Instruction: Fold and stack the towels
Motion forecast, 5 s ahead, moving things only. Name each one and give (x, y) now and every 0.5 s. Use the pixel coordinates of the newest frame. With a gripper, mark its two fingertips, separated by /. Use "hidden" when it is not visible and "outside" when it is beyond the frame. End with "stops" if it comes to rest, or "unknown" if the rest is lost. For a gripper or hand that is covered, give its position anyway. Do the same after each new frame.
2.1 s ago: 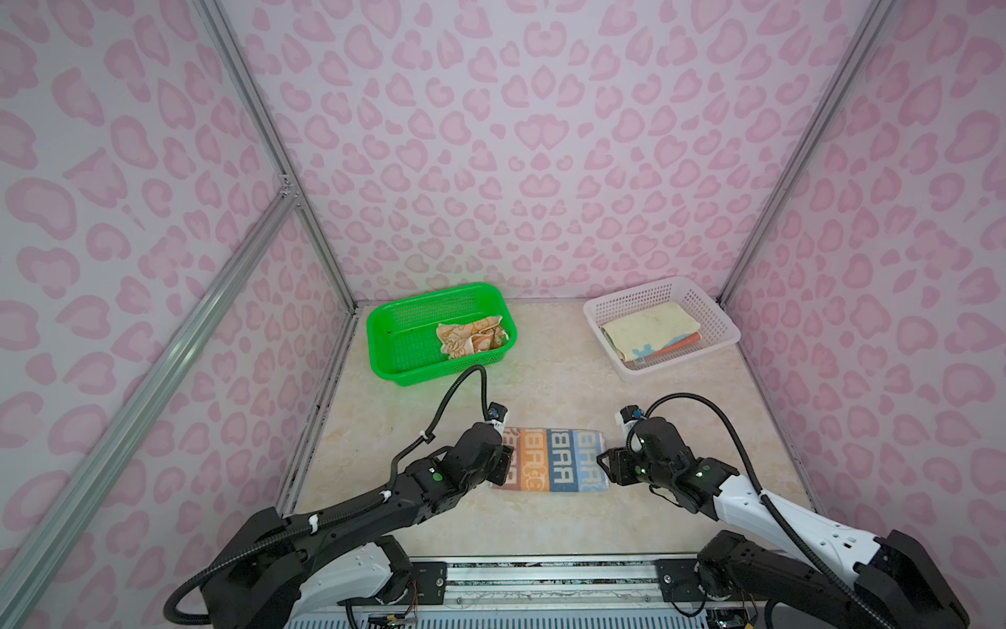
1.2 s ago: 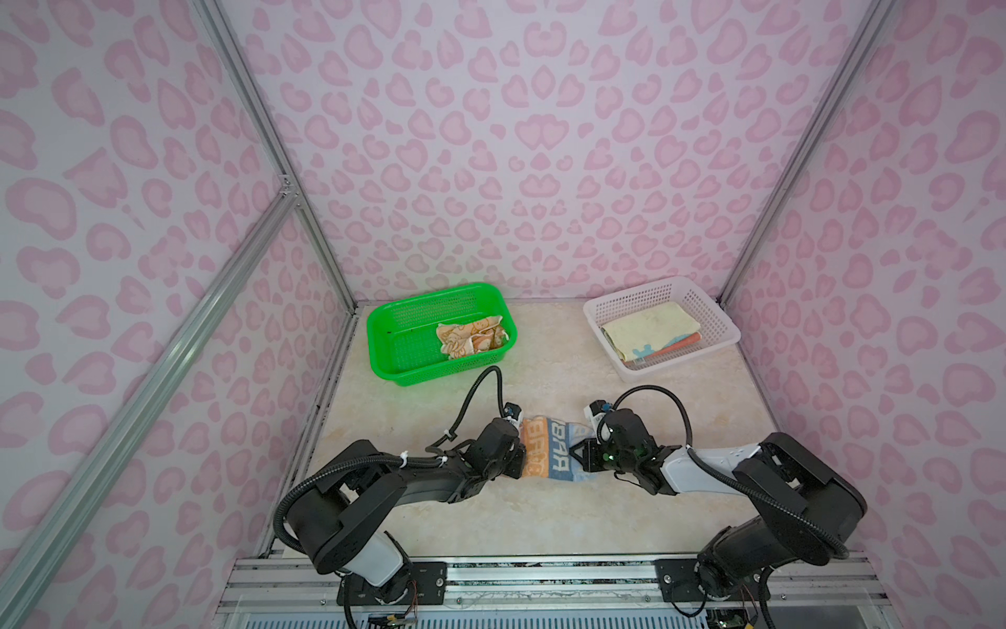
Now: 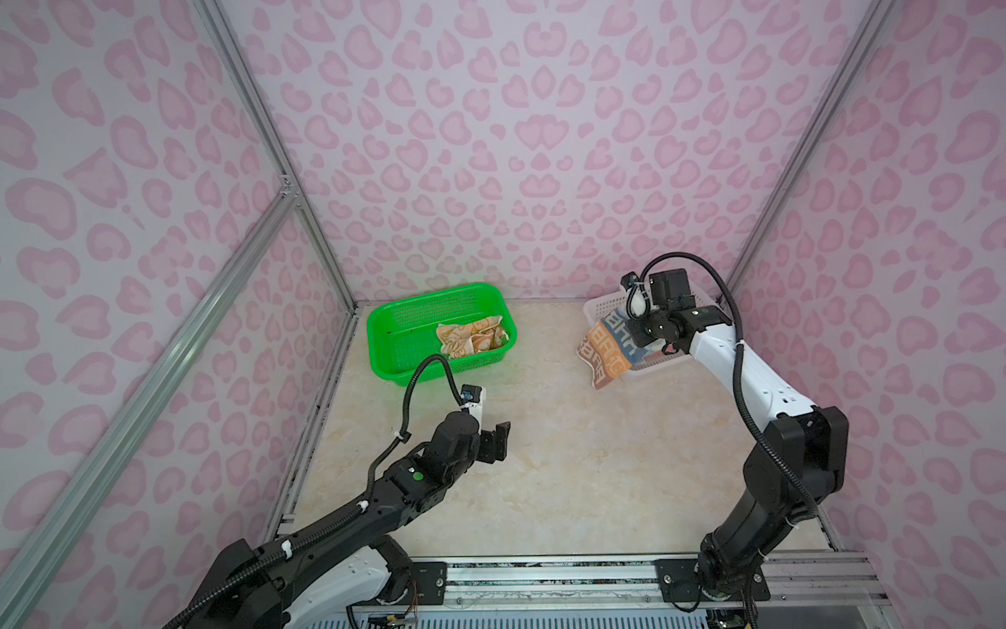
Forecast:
orange and blue lettered towel: (619, 341) (633, 329) (644, 324) stops
orange rabbit-print towel: (472, 337) (472, 337) (472, 337) (472, 337) (472, 337) (472, 337) (473, 337) (473, 336) (485, 334) (536, 364) (554, 415)
robot's left gripper: (476, 418)/(510, 425) (468, 424)/(502, 430) (467, 423)/(502, 429) (466, 405)/(506, 410) (437, 366)/(477, 362) (447, 346)/(482, 342) (462, 346)/(472, 345) (465, 341)/(466, 341) (464, 317)/(466, 317) (523, 327)/(525, 328) (533, 398)/(534, 398)
robot's right gripper: (636, 323)/(637, 322) (663, 295)/(664, 294) (666, 307)/(676, 303) (670, 299)/(707, 293) (600, 339)/(635, 325) (577, 391)/(611, 372) (583, 419)/(616, 399) (582, 418)/(616, 399) (579, 418)/(613, 400) (610, 401)/(650, 394) (625, 404)/(661, 397)

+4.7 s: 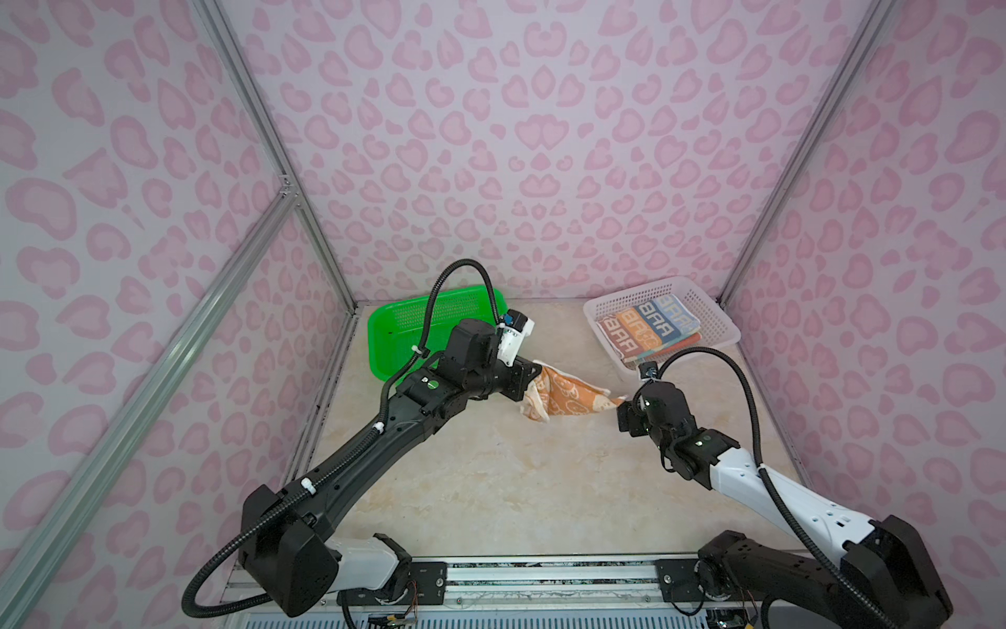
orange rabbit-print towel: (564, 395) (547, 428) (544, 426) (544, 426) (548, 424) (553, 420) stops
robot's left gripper: (539, 368)/(540, 369) (525, 397)/(527, 397) (497, 391)/(533, 395) (473, 385)/(512, 392) (471, 390)/(510, 398) (477, 399)/(514, 411) (479, 406)/(513, 427) (474, 391)/(509, 410) (454, 384)/(493, 396) (456, 385)/(494, 398) (473, 383)/(506, 408)
robot's right gripper: (621, 402)/(658, 397) (613, 413)/(647, 402) (577, 434)/(602, 411) (549, 441)/(565, 415) (532, 413)/(534, 410) (535, 376)/(539, 374) (542, 386)/(559, 375) (551, 417)/(573, 385) (530, 448)/(541, 422) (534, 429)/(535, 427) (544, 414)/(545, 413)

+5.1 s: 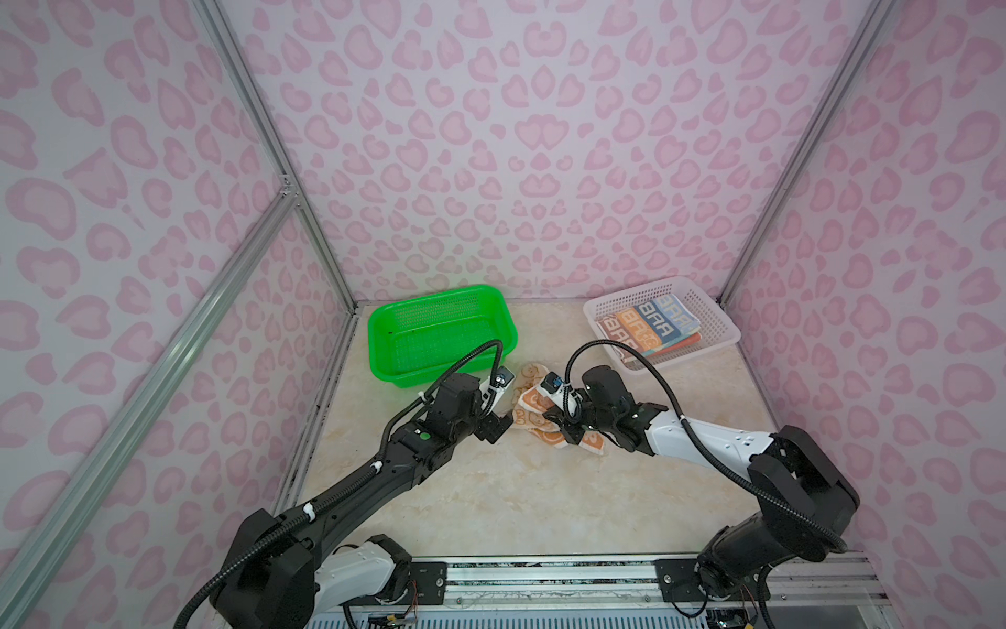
robot's left gripper: (481, 381)/(510, 411) (501, 376)/(518, 412) (521, 381)/(531, 413) (533, 394)/(537, 408) (534, 400)/(534, 401) (534, 381)/(535, 383) (539, 388)/(540, 389) (537, 404)/(538, 405) (535, 406)/(535, 407) (534, 402)/(535, 403) (533, 364)/(534, 365)
robot's right gripper: (544, 415)/(544, 415) (542, 419)/(542, 418) (547, 417)/(547, 417) (546, 415)/(547, 414) (547, 416)/(549, 412) (574, 435)/(589, 421) (591, 449)/(611, 435) (579, 461)/(596, 446) (581, 461)/(598, 449) (595, 449)/(595, 449) (616, 390)/(617, 390)

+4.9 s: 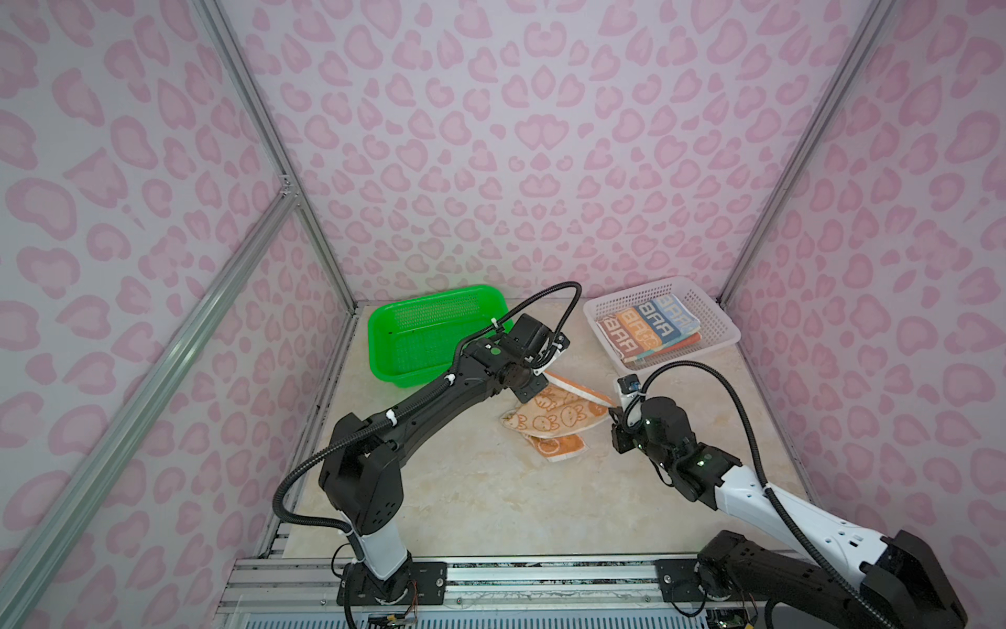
orange rabbit-print towel: (558, 414) (576, 382) (559, 376) (551, 404) (561, 409) (567, 417) (564, 431) (566, 435) (568, 440) (573, 445) (574, 447)
robot's left gripper: (531, 376)/(532, 377) (523, 334)/(524, 335) (503, 332)/(504, 333) (492, 333)/(494, 334) (525, 324)/(526, 324) (521, 337)/(523, 338) (519, 367)/(520, 368) (514, 411)/(515, 411) (513, 437)/(515, 438) (508, 458)/(514, 461) (496, 451)/(517, 462)
robot's right gripper: (611, 409)/(612, 408) (624, 334)/(625, 334) (622, 341)/(623, 340) (622, 335)/(623, 334) (632, 329)/(632, 329) (613, 352)/(614, 351) (610, 392)/(611, 392) (609, 429)/(609, 428) (607, 461)/(607, 461) (612, 485)/(614, 484) (604, 497)/(620, 489)

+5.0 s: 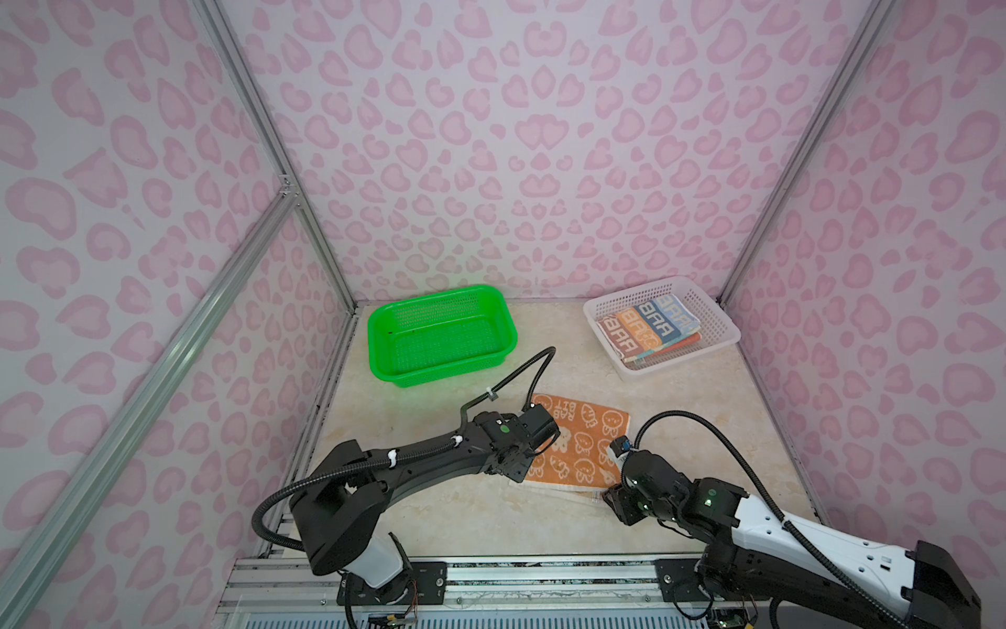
robot's left gripper: (496, 451)/(517, 462) (494, 440)/(517, 449) (503, 465)/(524, 472) (511, 477)/(528, 482) (519, 481)/(526, 483) (528, 472)/(529, 472) (516, 468)/(518, 469) (493, 464)/(523, 475) (492, 402)/(529, 411) (506, 388)/(536, 395) (515, 393)/(537, 397)
robot's right gripper: (604, 497)/(620, 488) (607, 496)/(622, 488) (607, 493)/(622, 486) (604, 491)/(620, 484) (602, 491)/(617, 484) (602, 492)/(618, 486) (596, 494)/(612, 486) (602, 452)/(623, 448) (614, 424)/(633, 424) stops

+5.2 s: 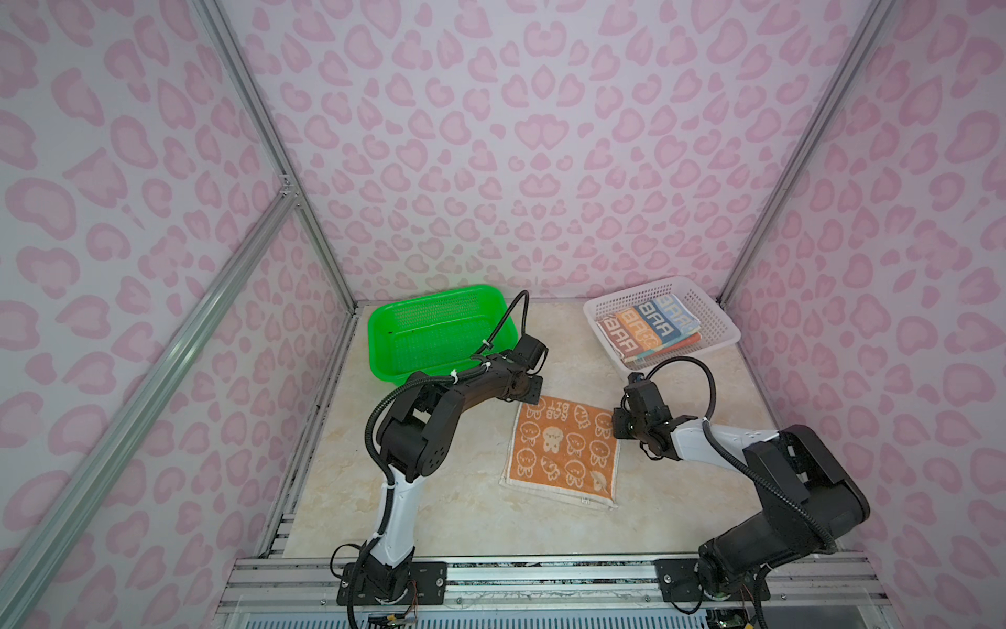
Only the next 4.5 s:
orange rabbit-print towel: (563, 450) (563, 450) (563, 451) (563, 452) (563, 453) (558, 446) (552, 428) (550, 433) (550, 441) (553, 451)
robot's left gripper: (518, 391)/(536, 395) (532, 392)/(537, 393) (525, 394)/(542, 397) (515, 399)/(532, 401) (525, 397)/(530, 397) (522, 399)/(523, 399) (511, 373)/(512, 373) (499, 378)/(500, 379) (503, 415)/(504, 416) (492, 442)/(499, 443)
robot's right gripper: (613, 419)/(630, 420) (612, 414)/(618, 414) (613, 418)/(614, 418) (613, 419)/(614, 419) (612, 419)/(613, 419) (609, 416)/(609, 416) (602, 389)/(603, 389) (593, 396)/(594, 396) (596, 437)/(597, 436) (599, 476)/(605, 473)

